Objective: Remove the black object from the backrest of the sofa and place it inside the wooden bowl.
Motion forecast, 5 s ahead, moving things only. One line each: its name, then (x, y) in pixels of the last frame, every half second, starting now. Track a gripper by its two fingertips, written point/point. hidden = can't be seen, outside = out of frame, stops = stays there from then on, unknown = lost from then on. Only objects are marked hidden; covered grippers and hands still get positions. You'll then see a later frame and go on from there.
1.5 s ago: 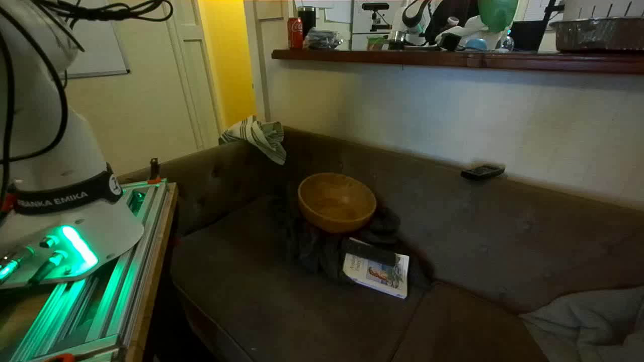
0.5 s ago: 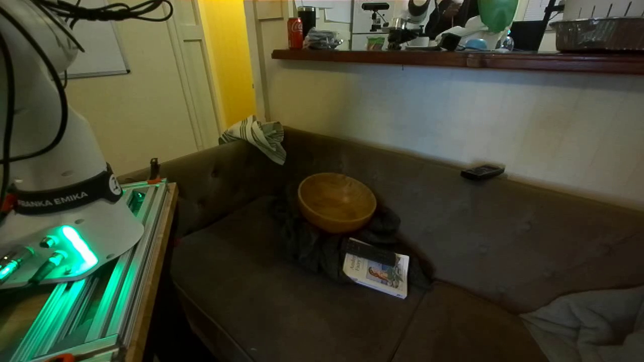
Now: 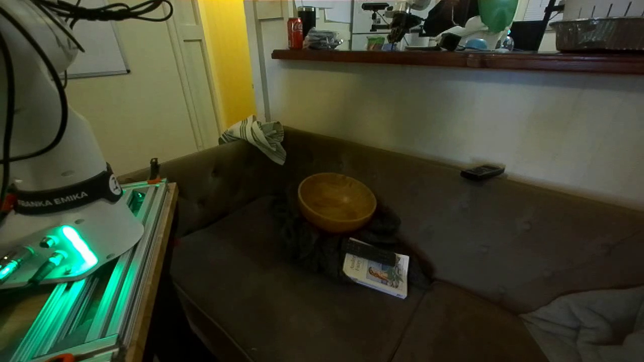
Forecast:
gripper: outside outside outside (405, 9)/(364, 5) (423, 19)/(381, 13) (439, 13)/(399, 10) (482, 53)/(439, 50) (510, 99)/(467, 91) (514, 115)/(474, 106) (511, 126)/(475, 116) (508, 155)/(474, 147)

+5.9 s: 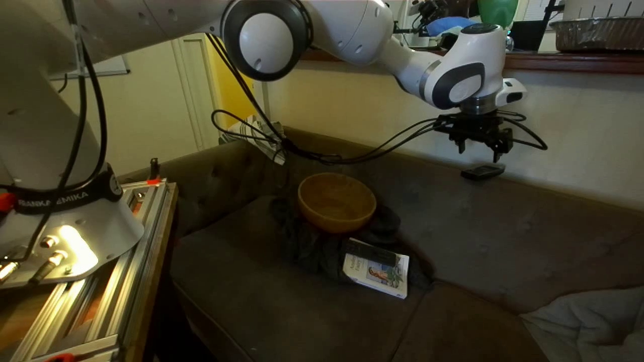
black remote control: (482, 172) (482, 172) (482, 172) (482, 172) (482, 172) (482, 172) (481, 172) (479, 169) (477, 157) (479, 156) (479, 162)
gripper: (495, 160)/(464, 153) (499, 165)/(468, 158) (496, 167)/(465, 161) (490, 171)/(460, 164) (486, 177)/(456, 170) (488, 177)/(459, 170) (484, 178)/(464, 173) (481, 176)/(462, 171) (482, 159)/(462, 155) (482, 158)/(462, 154) (469, 174)/(455, 166)

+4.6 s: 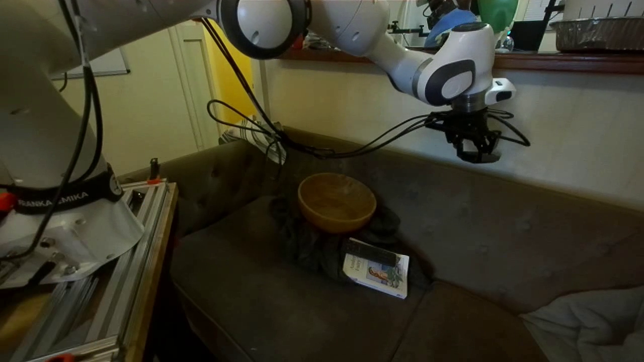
black remote control: (480, 157) (478, 163) (477, 170) (499, 192) (425, 217) (407, 195) (399, 189) (380, 189) (349, 188) (348, 189) (340, 194)
gripper: (481, 160)/(462, 155) (465, 177)/(452, 167) (464, 178)/(452, 168) (478, 197)/(468, 185) (404, 221)/(399, 210) (388, 202)/(380, 194) (385, 194)/(376, 185) (369, 194)/(360, 187) (335, 194)/(327, 188) (337, 196)/(329, 188) (332, 198)/(324, 189)

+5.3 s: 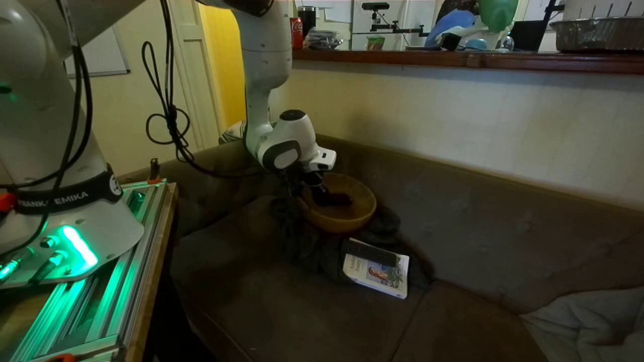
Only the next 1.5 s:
black remote control: (333, 199) (329, 208) (342, 214) (342, 214)
gripper: (325, 204)/(317, 195) (321, 209)/(313, 200) (331, 210)/(319, 196) (340, 204)/(327, 192)

